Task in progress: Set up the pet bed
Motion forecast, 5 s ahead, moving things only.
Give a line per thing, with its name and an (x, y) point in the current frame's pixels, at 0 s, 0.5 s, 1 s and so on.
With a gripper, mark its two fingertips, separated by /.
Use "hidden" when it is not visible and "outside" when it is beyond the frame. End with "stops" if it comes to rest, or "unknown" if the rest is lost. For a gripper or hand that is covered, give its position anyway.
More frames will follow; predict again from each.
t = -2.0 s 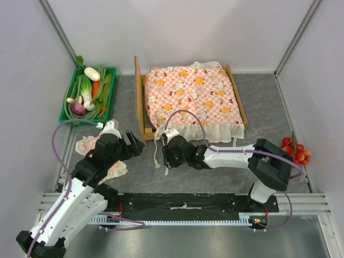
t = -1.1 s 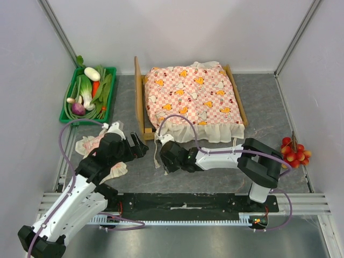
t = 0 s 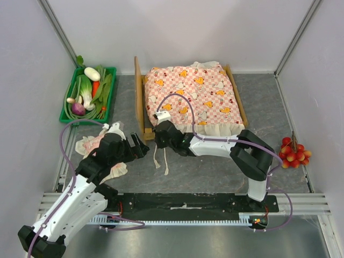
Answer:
robot's left gripper: (133, 152)/(148, 148) (136, 152)/(151, 149) (139, 153)/(153, 150) (141, 155)/(154, 153) (152, 161)/(164, 159) (165, 162)/(175, 161) (166, 166)/(174, 165) (165, 161)/(172, 160) (165, 164)/(171, 164) (166, 165)/(169, 164) (168, 164)/(168, 164)
robot's right gripper: (156, 139)/(156, 139) (162, 146)/(167, 143) (166, 152)/(171, 150) (169, 167)/(173, 165) (195, 143)/(201, 143) (206, 136)/(212, 136) (209, 138)/(215, 137) (208, 139)/(213, 139) stops

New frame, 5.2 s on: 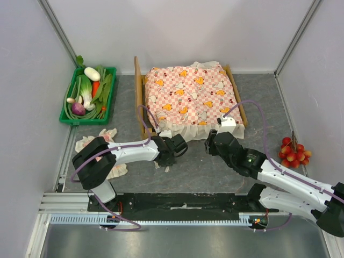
robot's left gripper: (168, 164)/(168, 164) (160, 155)/(160, 155) (157, 156)/(157, 156) (156, 154)/(156, 154) (154, 146)/(154, 146) (153, 138)/(153, 138) (155, 137)/(155, 137) (157, 135)/(157, 135) (161, 137)/(161, 137) (163, 140)/(163, 140) (166, 143)/(166, 143)
robot's right gripper: (205, 142)/(210, 141) (187, 146)/(191, 145) (168, 147)/(173, 146) (157, 144)/(162, 141) (160, 144)/(160, 144) (159, 145)/(159, 145) (157, 146)/(157, 146) (158, 145)/(158, 145) (160, 145)/(160, 145) (163, 145)/(163, 145) (167, 141)/(170, 140)

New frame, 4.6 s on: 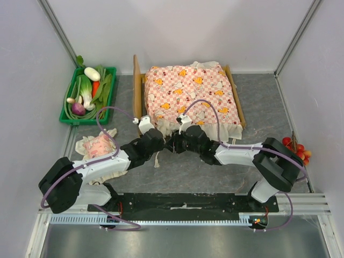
robot's left gripper: (164, 140)/(164, 140) (166, 143)/(166, 143) (161, 141)/(161, 141) (161, 140)/(161, 140) (161, 139)/(161, 139) (161, 139)/(161, 139) (160, 139)/(163, 138) (155, 144)/(164, 142) (153, 155)/(163, 154) (157, 159)/(157, 159) (143, 150)/(143, 150)
robot's right gripper: (164, 146)/(167, 144) (168, 142)/(171, 140) (170, 145)/(173, 144) (165, 143)/(170, 142) (162, 145)/(166, 143) (161, 145)/(162, 144) (164, 145)/(164, 145) (172, 145)/(172, 145) (172, 146)/(172, 146) (172, 144)/(172, 144) (173, 142)/(173, 142)

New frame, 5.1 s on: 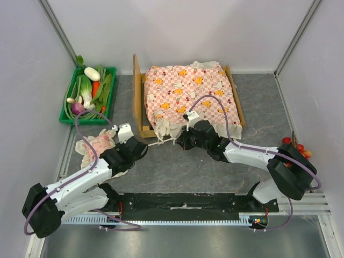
robot's left gripper: (135, 151)/(135, 151) (120, 145)/(120, 145) (118, 139)/(118, 139) (116, 136)/(116, 136) (115, 136)/(123, 130) (113, 133)/(123, 126) (115, 130)/(125, 123) (117, 130)/(127, 124) (119, 130)/(128, 125) (112, 125)/(123, 119) (111, 120)/(122, 115)
robot's right gripper: (176, 141)/(176, 141) (180, 142)/(180, 142) (185, 140)/(185, 140) (189, 134)/(189, 134) (173, 153)/(175, 152) (158, 133)/(164, 129) (154, 129)/(158, 127) (148, 127)/(149, 127) (142, 128)/(144, 127) (151, 122)/(158, 116) (172, 136)/(179, 131)

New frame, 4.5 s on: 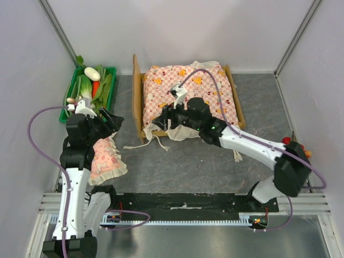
robot's left gripper: (111, 124)/(122, 118) (111, 120)/(122, 115) (111, 121)/(122, 116) (112, 124)/(123, 119) (113, 125)/(123, 120) (112, 125)/(123, 120) (112, 125)/(123, 120) (112, 126)/(123, 121) (100, 102)/(117, 97) (155, 104)/(173, 111) (174, 106)/(191, 116)
robot's right gripper: (154, 120)/(161, 115) (169, 142)/(176, 137) (162, 153)/(170, 147) (159, 143)/(160, 143) (161, 149)/(161, 149) (157, 151)/(157, 151) (152, 154)/(152, 154) (159, 162)/(166, 156) (225, 100)/(240, 100) (236, 109)/(246, 110) (239, 113)/(239, 113)

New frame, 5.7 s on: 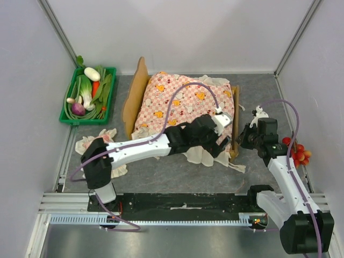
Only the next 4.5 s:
robot's left gripper: (211, 134)/(224, 148) (216, 141)/(225, 152) (219, 144)/(219, 144) (207, 119)/(207, 119) (205, 119)/(205, 119) stops
robot's right gripper: (236, 139)/(236, 139) (233, 135)/(241, 136) (233, 133)/(241, 134) (226, 138)/(233, 137) (213, 142)/(217, 141) (214, 139)/(217, 138) (211, 135)/(213, 135) (203, 140)/(204, 140) (192, 141)/(195, 140) (206, 138)/(212, 135)

